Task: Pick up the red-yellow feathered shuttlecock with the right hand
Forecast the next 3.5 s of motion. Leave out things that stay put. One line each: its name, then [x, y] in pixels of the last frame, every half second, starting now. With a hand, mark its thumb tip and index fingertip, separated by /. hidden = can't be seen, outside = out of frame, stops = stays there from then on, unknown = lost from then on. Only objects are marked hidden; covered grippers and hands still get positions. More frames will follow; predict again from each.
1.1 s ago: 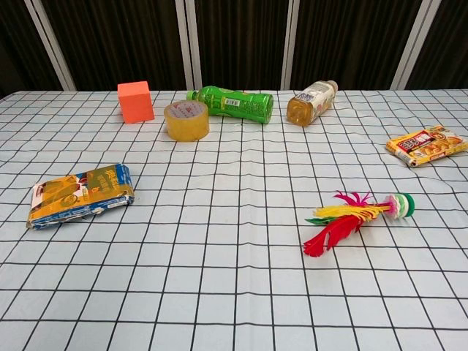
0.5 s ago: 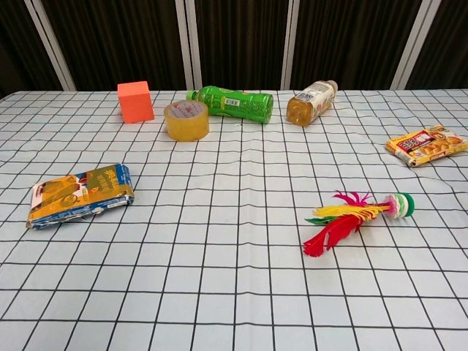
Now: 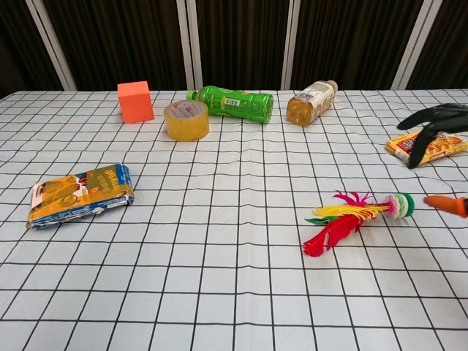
red-yellow feathered shuttlecock: [358, 219] [358, 219] [358, 219] [358, 220] [357, 200] [362, 172] [382, 166] [404, 170]
right robot hand: [425, 200]/[412, 166] [344, 220]/[340, 195] [322, 223]/[322, 206] [318, 220]/[322, 213] [334, 175]/[338, 170] [365, 118]/[370, 112] [408, 112]/[411, 99] [444, 110]/[436, 72]

